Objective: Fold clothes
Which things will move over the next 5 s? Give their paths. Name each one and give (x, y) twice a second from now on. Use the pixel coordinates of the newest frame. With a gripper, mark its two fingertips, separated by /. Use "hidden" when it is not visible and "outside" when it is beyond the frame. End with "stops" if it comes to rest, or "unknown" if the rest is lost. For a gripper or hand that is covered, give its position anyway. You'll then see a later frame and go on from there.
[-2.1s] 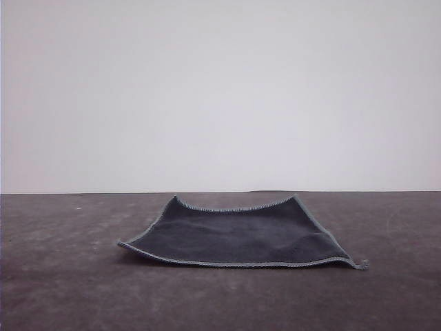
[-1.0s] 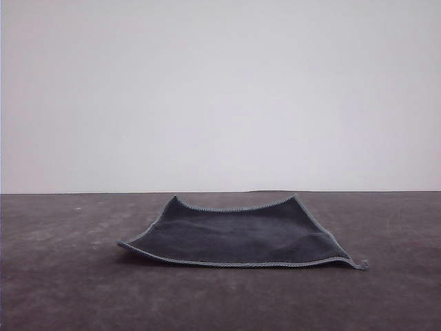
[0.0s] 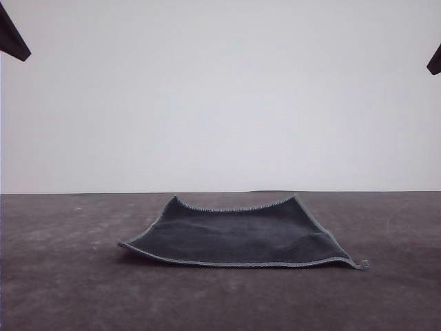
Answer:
purple and gray cloth: (238, 236) (238, 236) (238, 236) (238, 236) (238, 236) (238, 236) (238, 236) (238, 236) (238, 235) (238, 229) (238, 223)
robot's left gripper: outside/(23, 56) outside/(21, 76) (69, 170)/(100, 151) (131, 202)/(156, 184) (166, 203)/(186, 189) (180, 213)/(199, 199) (179, 216)/(198, 202) (178, 215)/(196, 202) (186, 209)/(186, 209) (181, 210)/(181, 210) (177, 190)/(177, 190)
robot's right gripper: (434, 70)/outside (425, 85)/outside (366, 154)/(396, 173) (323, 174)/(347, 191) (312, 186)/(334, 200) (308, 187)/(328, 201) (290, 200)/(307, 216) (280, 194)/(292, 205) (286, 207)/(286, 207) (283, 200)/(283, 200) (293, 192)/(294, 192)

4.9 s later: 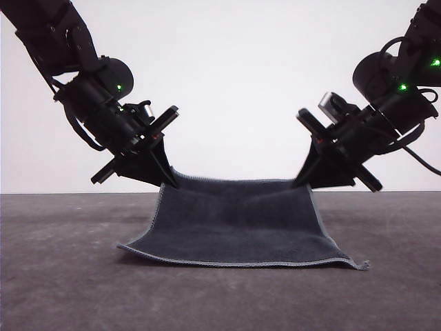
purple and gray cloth: (238, 224) (239, 220) (236, 223) (236, 234) (236, 246) (236, 246) (236, 246) (236, 246) (234, 245) (215, 229) (190, 224)
robot's left gripper: (178, 189)/(178, 189) (174, 187)/(174, 187) (158, 196)/(158, 196) (147, 191)/(166, 176) (108, 94)/(127, 80) (32, 117)/(51, 104) (28, 112)/(48, 99) stops
robot's right gripper: (289, 187)/(289, 188) (303, 182)/(303, 182) (311, 194)/(312, 194) (321, 155)/(333, 166) (355, 106)/(369, 120) (371, 121)/(388, 137) (346, 184)/(374, 206) (316, 232)/(340, 255) (314, 252)/(314, 252) (288, 196)/(288, 196) (194, 165)/(194, 165)

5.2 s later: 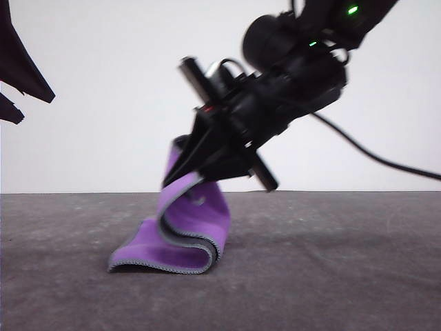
purple and gray cloth: (181, 224) (160, 239) stops
robot's left gripper: (28, 112)/(48, 98) (28, 112)/(48, 98) (28, 112)/(48, 98) (27, 113)/(47, 99) (38, 105)/(38, 105) (37, 104)/(37, 104) outside outside stops
robot's right gripper: (159, 187)/(159, 187) (146, 173)/(168, 196) (258, 94)/(278, 105) (340, 107)/(361, 118) (354, 127)/(355, 128) (354, 126)/(355, 126) (354, 126)/(355, 126) (354, 126)/(355, 126) (345, 111)/(346, 112) (403, 96)/(404, 96) outside

